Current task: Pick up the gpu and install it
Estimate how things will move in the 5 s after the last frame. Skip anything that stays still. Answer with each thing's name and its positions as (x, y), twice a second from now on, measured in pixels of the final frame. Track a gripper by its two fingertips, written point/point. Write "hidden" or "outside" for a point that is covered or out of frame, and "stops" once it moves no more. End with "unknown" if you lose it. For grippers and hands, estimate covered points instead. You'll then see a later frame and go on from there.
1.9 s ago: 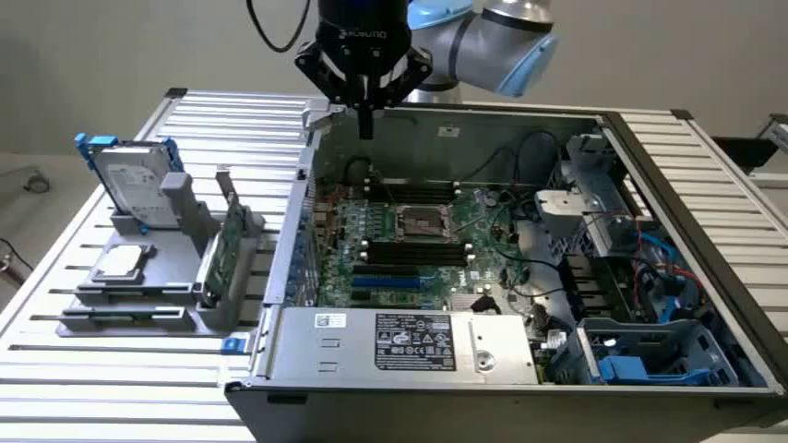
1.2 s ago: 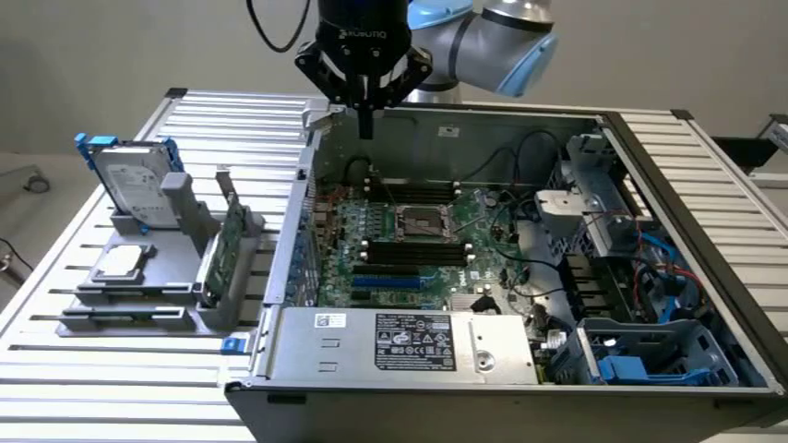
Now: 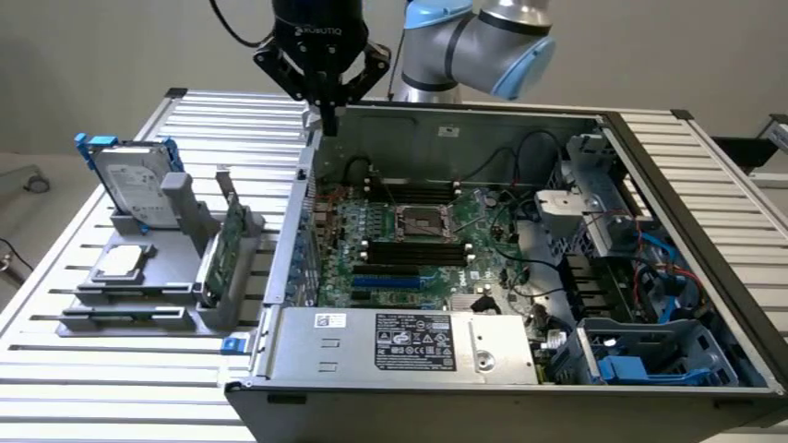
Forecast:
gripper: (332, 131)/(332, 131) (312, 130)/(311, 130) (292, 131)/(292, 131) (273, 132)/(272, 132) (254, 133)/(253, 133) (235, 134)/(234, 133) (216, 135)/(216, 135) (202, 137)/(202, 137) (199, 140)/(199, 140) (195, 148)/(194, 148) (193, 149)/(193, 149)

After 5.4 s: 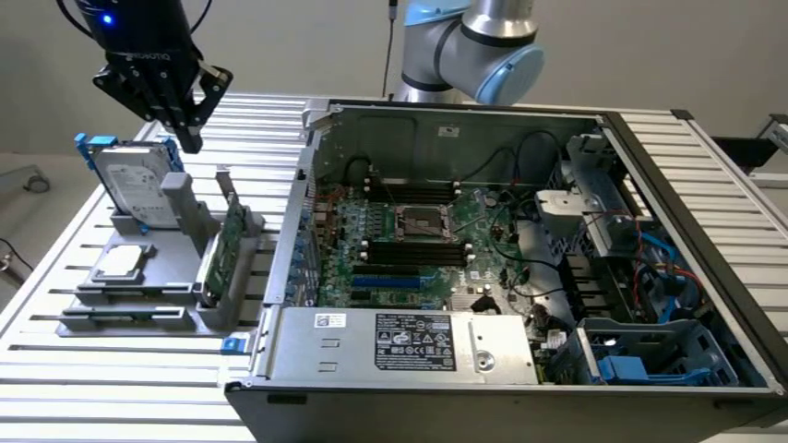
gripper: (193, 149)/(193, 149) (193, 149)/(193, 149) (197, 149)/(189, 149) (205, 153)/(181, 152) (204, 166)/(180, 165) (205, 176)/(181, 175) (206, 184)/(182, 184) (207, 192)/(184, 191) (209, 199)/(185, 199) (210, 206)/(186, 207) (211, 214)/(188, 215)

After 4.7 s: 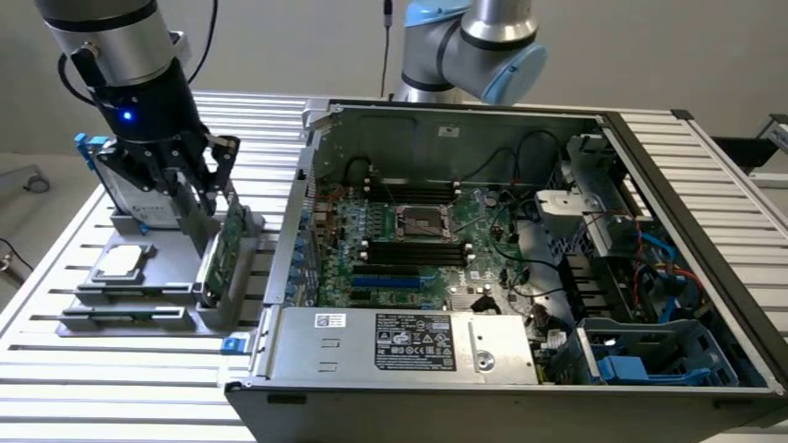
gripper: (211, 209)/(187, 210) (212, 216)/(188, 217) (216, 223)/(193, 225) (220, 231)/(196, 232) (225, 236)/(195, 237) (227, 241)/(198, 242) (229, 243)/(201, 244) stops

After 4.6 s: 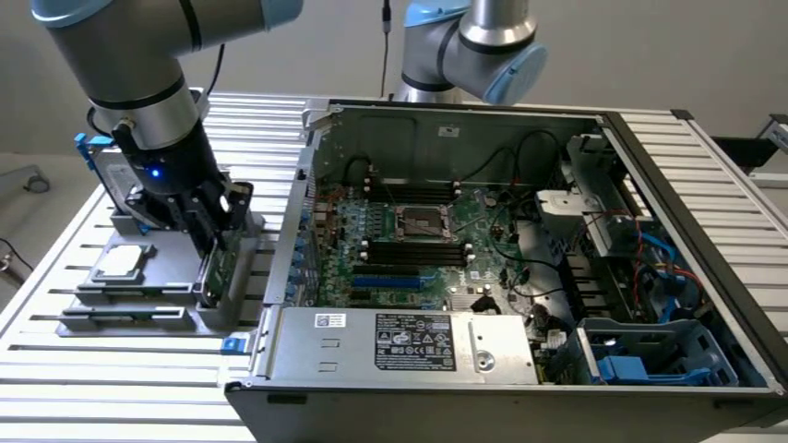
green graphics card: (222, 251) (222, 251) (222, 251) (222, 251) (222, 251) (222, 251) (222, 251) (220, 248) (217, 243) (212, 234) (206, 224)
gripper: (225, 244)/(204, 245) (225, 245)/(204, 245) (225, 245)/(205, 246) (226, 246)/(206, 246) (223, 246)/(210, 247) (223, 246)/(210, 247) (223, 246)/(210, 246) (222, 243)/(209, 243) (219, 234)/(205, 235) (215, 222)/(200, 222) (209, 209)/(195, 209)

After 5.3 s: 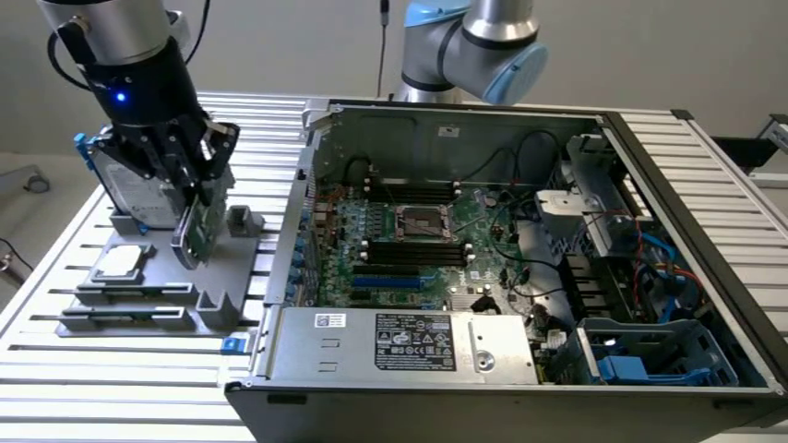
green graphics card: (202, 215) (198, 203) (198, 189) (204, 176) (218, 165) (233, 154) (250, 149) (271, 153) (292, 157) (314, 161) (337, 167)
gripper: (207, 201)/(191, 201) (203, 186)/(187, 187) (201, 171)/(184, 171) (203, 154)/(186, 154) (214, 136)/(196, 136) (232, 124)/(214, 124) (255, 122)/(236, 122) (278, 124)/(259, 123) (301, 125)/(283, 125) (324, 128)/(305, 127) (348, 135)/(329, 134)

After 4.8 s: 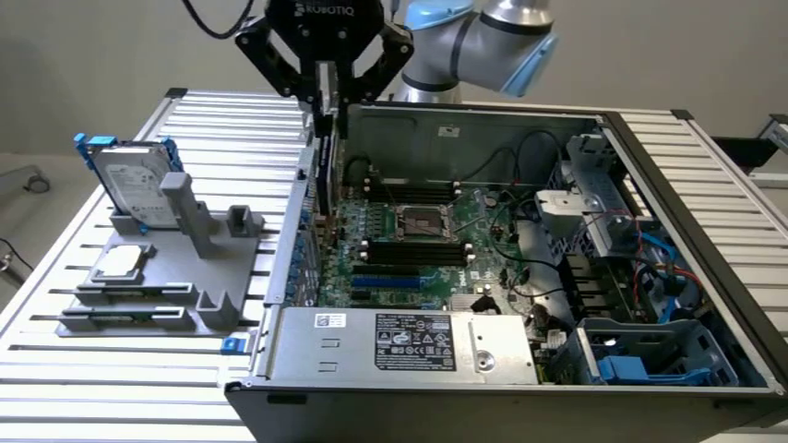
green graphics card: (326, 164) (354, 173) (379, 182) (394, 187) (410, 192) (425, 198) (441, 203) stops
gripper: (338, 131)/(320, 131) (362, 141)/(344, 140) (386, 150)/(368, 149) (409, 158)/(392, 157) (429, 166)/(412, 165) (439, 173)/(423, 172) stops

